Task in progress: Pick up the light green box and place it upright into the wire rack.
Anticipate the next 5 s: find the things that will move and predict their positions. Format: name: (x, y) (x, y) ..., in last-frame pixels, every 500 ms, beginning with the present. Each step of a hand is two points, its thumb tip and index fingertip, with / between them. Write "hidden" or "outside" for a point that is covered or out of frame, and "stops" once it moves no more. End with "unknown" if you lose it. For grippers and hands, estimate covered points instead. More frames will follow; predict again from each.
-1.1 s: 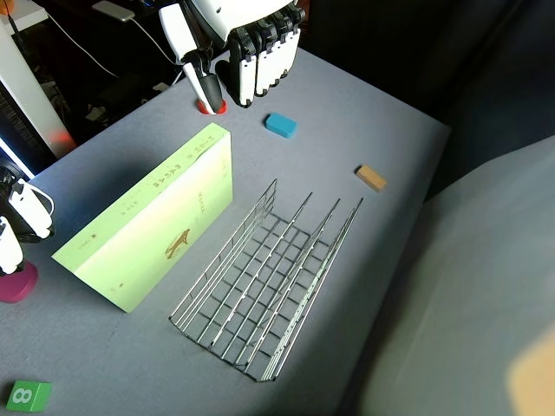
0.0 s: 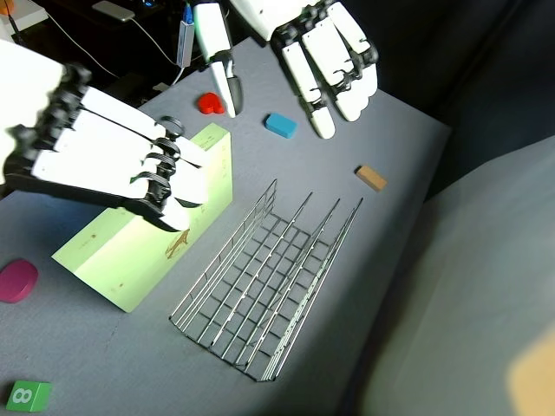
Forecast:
light green box: (152, 217) (152, 217) (152, 217) (152, 217) (152, 217) (148, 215) (144, 192) (155, 173) (184, 181) (213, 189) (232, 203)
left robot hand: (130, 165)/(205, 161) (143, 157)/(227, 159) (156, 149)/(249, 158) (156, 163)/(246, 176) (155, 175)/(239, 189) (154, 178)/(219, 185) (149, 146)/(212, 155) (154, 117)/(228, 130) (182, 122)/(256, 130) (210, 128)/(284, 130) (228, 145)/(300, 143)
right robot hand: (235, 115)/(327, 136) (253, 101)/(342, 121) (271, 88)/(356, 106) (280, 80)/(361, 96) (285, 76)/(364, 91) (286, 75)/(365, 91) (286, 75)/(364, 91) (285, 75)/(363, 91) stops

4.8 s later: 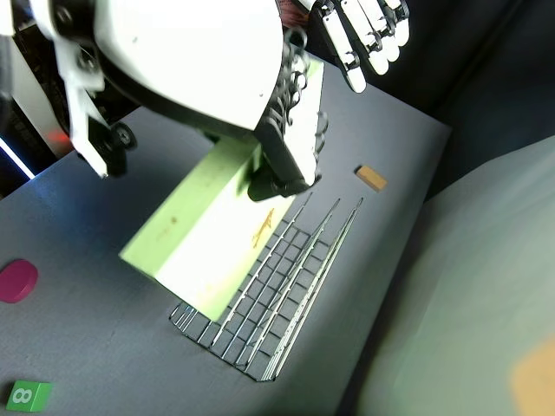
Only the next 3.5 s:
light green box: (231, 194) (234, 217) (234, 240) (231, 246) (232, 247) (239, 245) stops
left robot hand: (227, 132)/(301, 130) (230, 164)/(298, 164) (230, 196)/(293, 194) (229, 207)/(289, 204) (228, 208)/(290, 206) (225, 205)/(308, 205) (205, 202)/(314, 200) (130, 238)/(245, 232)
right robot hand: (283, 75)/(359, 91) (286, 73)/(361, 89) (284, 73)/(357, 91) (276, 78)/(351, 99) (266, 85)/(341, 109) (249, 98)/(324, 125) (233, 107)/(308, 141) (213, 122)/(293, 156)

